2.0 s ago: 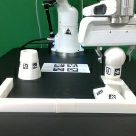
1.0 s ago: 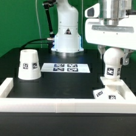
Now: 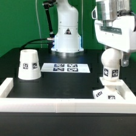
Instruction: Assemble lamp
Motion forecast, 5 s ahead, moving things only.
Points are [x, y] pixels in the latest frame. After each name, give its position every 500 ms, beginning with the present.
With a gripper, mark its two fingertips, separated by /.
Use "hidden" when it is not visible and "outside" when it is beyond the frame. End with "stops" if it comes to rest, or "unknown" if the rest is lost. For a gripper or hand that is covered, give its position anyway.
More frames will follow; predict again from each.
gripper: [112, 60]/[122, 65] [108, 60]/[127, 64] [104, 62]/[128, 63] [103, 63]/[128, 62] [105, 62]/[124, 58] [107, 62]/[118, 58] [111, 63]/[110, 58] [116, 65]/[107, 60] [115, 65]/[106, 61] [112, 65]/[107, 61] [105, 65]/[113, 62]

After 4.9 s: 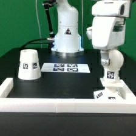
gripper: [106, 65]/[112, 62] [103, 64]/[116, 62] [101, 63]/[120, 63] [100, 62]/[121, 64] [101, 62]/[121, 64] [107, 61]/[122, 65] [112, 61]/[121, 66] [114, 60]/[123, 66] [110, 60]/[128, 65] [102, 63]/[124, 64] [100, 65]/[125, 63]

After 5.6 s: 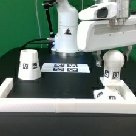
white lamp base: [110, 93] [110, 93] [110, 93] [110, 93] [110, 93] [110, 93] [110, 94] [110, 94] [110, 94] [110, 93] [107, 93]
gripper: [103, 66]/[123, 62] [104, 67]/[118, 62] [111, 68]/[112, 62] [117, 68]/[108, 62] [115, 67]/[108, 62] [111, 67]/[113, 63] [106, 66]/[117, 64] [104, 66]/[120, 64] [102, 65]/[123, 65] [102, 64]/[123, 66] [103, 64]/[122, 67]

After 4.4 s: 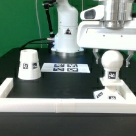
white lamp bulb: [112, 66] [111, 66] [110, 66] [108, 66] [108, 66] stops
white lamp base: [110, 93] [107, 93] [105, 93] [105, 93] stops
gripper: [102, 64]/[123, 66] [103, 64]/[122, 67] [107, 63]/[121, 67] [106, 63]/[123, 67] [104, 59]/[126, 61] [101, 60]/[122, 61] [80, 57]/[102, 57] [75, 58]/[97, 57] [45, 53]/[66, 53] [38, 51]/[59, 51] [35, 47]/[54, 47]

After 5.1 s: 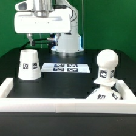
white lamp shade: [30, 65] [30, 65] [30, 65] [31, 64] [34, 63] [43, 58] [57, 48] [64, 45] [79, 38] [95, 31] [100, 31]
gripper: [34, 46]/[52, 46] [32, 49]/[50, 49] [30, 54]/[49, 54] [34, 55]/[47, 56] [41, 56]/[42, 56] [52, 50]/[53, 50] [64, 39]/[65, 39] [66, 39]/[68, 39] [87, 28]/[88, 27] [103, 19]/[104, 19] [111, 18]/[113, 18]

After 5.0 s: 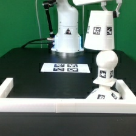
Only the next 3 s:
white lamp base: [104, 93] [104, 93] [104, 93] [103, 93] [100, 93] [95, 93] [94, 92]
white lamp shade: [100, 31] [103, 34] [106, 49] [104, 61] [102, 64] [97, 67] [96, 68]
gripper: [111, 18]/[113, 18] [113, 20]/[115, 20] [120, 32]/[122, 32] [117, 48]/[118, 48] [116, 51]/[120, 50] [107, 50]/[131, 47] [111, 45]/outside

